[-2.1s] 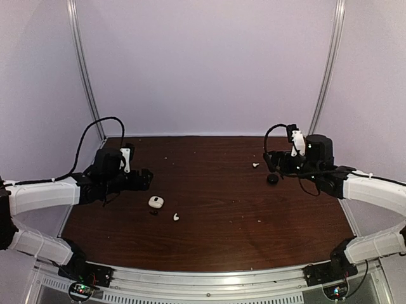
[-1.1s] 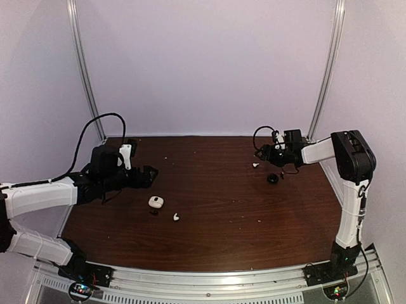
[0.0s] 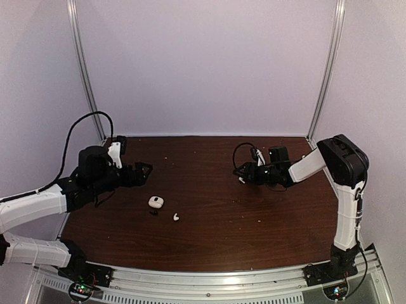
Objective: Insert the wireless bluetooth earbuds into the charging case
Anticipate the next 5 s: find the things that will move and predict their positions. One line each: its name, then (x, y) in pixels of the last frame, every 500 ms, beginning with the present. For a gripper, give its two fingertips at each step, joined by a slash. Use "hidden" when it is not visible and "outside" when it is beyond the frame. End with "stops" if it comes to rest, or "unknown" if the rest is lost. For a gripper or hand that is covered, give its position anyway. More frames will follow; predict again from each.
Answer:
white charging case: (156, 202) (156, 202) (156, 202) (156, 202) hidden hidden hidden hidden (200, 193) (206, 198) (206, 203)
white earbud: (242, 180) (211, 205) (204, 210) (204, 210) (204, 210) (204, 210) (204, 210) (204, 210) (204, 210) (204, 210) hidden
robot's left gripper: (132, 167)/(152, 167) (129, 183)/(148, 182) (134, 204)/(148, 205) (145, 204)/(160, 207) (152, 200)/(166, 205) (152, 199)/(168, 206) (153, 203)/(165, 209) (158, 194)/(169, 201) (194, 189)/(201, 203) (205, 190)/(209, 207) (205, 194)/(208, 212)
robot's right gripper: (234, 172)/(242, 177) (209, 200)/(215, 202) (205, 199)/(210, 200) (220, 182)/(227, 183) (232, 174)/(240, 176) (235, 175)/(242, 176) (235, 176)/(242, 178) (234, 177)/(239, 180) (221, 188)/(224, 191) (214, 194)/(215, 197) (209, 200)/(210, 201)

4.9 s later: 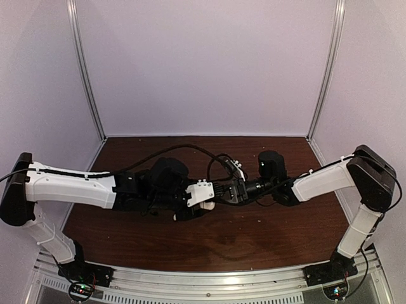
white charging case: (207, 203) (205, 206) (205, 206) (213, 182) (221, 156) (223, 152) (217, 160) (217, 162) (212, 172) (212, 186) (214, 193)
robot's left gripper: (205, 193)/(209, 211) (204, 196)/(206, 214) (203, 197)/(205, 215) (198, 187)/(204, 210) (187, 161)/(207, 186) (200, 155)/(219, 175) (204, 154)/(221, 172) (211, 159)/(221, 170) (206, 165)/(214, 179) (208, 180)/(212, 197) (212, 186)/(215, 203)
robot's right gripper: (211, 199)/(212, 200) (208, 203)/(209, 204) (208, 205)/(209, 206) (212, 195)/(212, 195) (224, 159)/(225, 159) (225, 153)/(227, 154) (219, 162)/(221, 163) (217, 164)/(219, 165) (218, 173)/(221, 173) (218, 194)/(221, 192) (214, 195)/(216, 193)

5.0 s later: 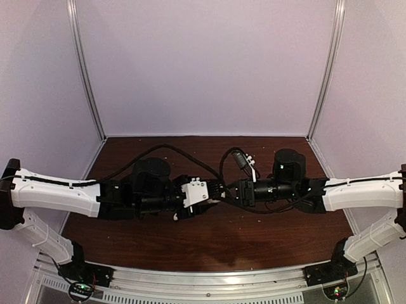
white charging case: (214, 194) (215, 193) (216, 189) (220, 190) (224, 192) (226, 194) (225, 196) (224, 196) (224, 195) (235, 198) (244, 200)
robot's left gripper: (212, 186)/(215, 203) (211, 184)/(214, 201) (204, 171)/(214, 201) (194, 165)/(207, 199) (213, 168)/(226, 197) (206, 160)/(219, 182) (208, 169)/(215, 194) (214, 180)/(219, 199) (205, 164)/(212, 179) (190, 162)/(201, 177) (184, 185)/(195, 191)
robot's right gripper: (213, 196)/(216, 195) (211, 198)/(213, 197) (213, 196)/(214, 194) (226, 192)/(228, 187) (224, 202)/(225, 195) (224, 204)/(225, 197) (224, 205)/(225, 198) (224, 205)/(225, 198) (224, 207)/(224, 200) (233, 208)/(233, 201) (243, 211)/(243, 204)

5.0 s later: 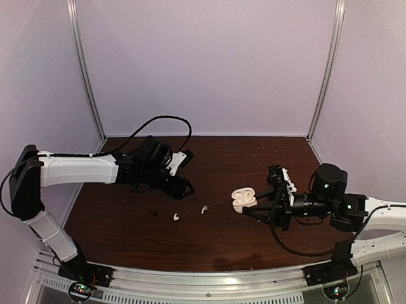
white charging case: (244, 200) (243, 201) (242, 201) (242, 201) (242, 201) (242, 201) (242, 202) (242, 202) (243, 197) (244, 188) (228, 188)
white earbud: (204, 210) (204, 210) (204, 210) (200, 215) (190, 231) (181, 244) (181, 243) (181, 241) hidden (178, 164) (185, 162)
robot's left gripper: (183, 185)/(194, 192) (199, 194)/(207, 200) (206, 202)/(213, 208) (205, 206)/(209, 210) (196, 223)/(198, 226) (182, 238)/(185, 244) (180, 236)/(184, 242) (182, 237)/(184, 241) (186, 213)/(188, 217) (177, 162)/(181, 165) (183, 149)/(187, 153)
robot's right gripper: (243, 211)/(243, 204) (242, 212)/(242, 205) (242, 212)/(242, 205) (242, 212)/(242, 205) (242, 212)/(242, 205) (241, 212)/(242, 205) (241, 213)/(241, 206) (241, 213)/(241, 206) (242, 208)/(242, 200) (242, 200)/(243, 191) (221, 199)/(223, 192)

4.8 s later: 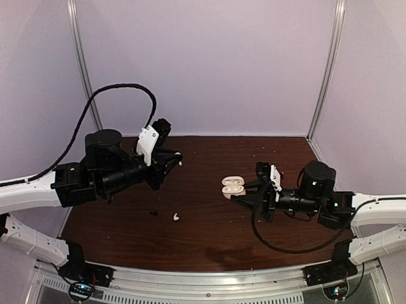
white charging case: (233, 187) (222, 189) (213, 190) (211, 189) (212, 188) (214, 184) (216, 179) (219, 174) stops
white earbud: (179, 158) (193, 165) (205, 173) (214, 179) (219, 178) (221, 175) (223, 172) (225, 171) (225, 169) stops
robot's left gripper: (178, 153)/(181, 157) (193, 156)/(196, 162) (208, 170)/(210, 176) (215, 175)/(217, 182) (219, 174)/(221, 180) (221, 171)/(224, 177) (223, 167)/(226, 172) (224, 166)/(227, 172) (224, 162)/(228, 168) (226, 164)/(229, 169) (225, 165)/(228, 171)
robot's right gripper: (231, 199)/(233, 191) (215, 202)/(216, 195) (212, 200)/(211, 194) (209, 200)/(209, 195) (209, 200)/(208, 195) (212, 193)/(212, 188) (212, 188)/(213, 183) (214, 186)/(216, 181) (214, 182)/(216, 177) stops

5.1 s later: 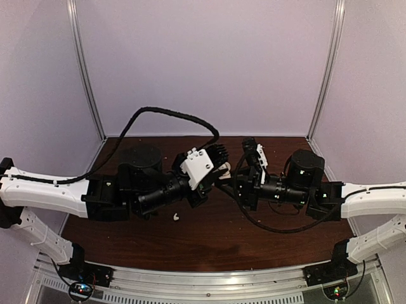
white charging case: (221, 173) (220, 171) (224, 168) (219, 178) (218, 181) (219, 181) (220, 181) (232, 189) (239, 194) (242, 193) (243, 193)
white earbud: (224, 168) (226, 166) (229, 165) (224, 174) hidden hidden (225, 178) (237, 187) (243, 192) (246, 193) (247, 192)
robot's left gripper: (224, 166)/(227, 172) (222, 168)/(228, 179) (201, 157)/(220, 194) (193, 146)/(213, 173) (207, 155)/(225, 179) (206, 157)/(224, 179) (202, 158)/(218, 180) (175, 167)/(190, 181) (164, 209)/(178, 221) (166, 216)/(177, 224) (171, 214)/(181, 219)
robot's right gripper: (216, 181)/(219, 176) (215, 182)/(218, 177) (220, 176)/(223, 170) (217, 188)/(218, 182) (215, 190)/(216, 185) (216, 191)/(217, 186) (218, 191)/(219, 185) (231, 196)/(233, 190) (236, 204)/(238, 197) (240, 203)/(242, 197) (241, 203)/(242, 196)

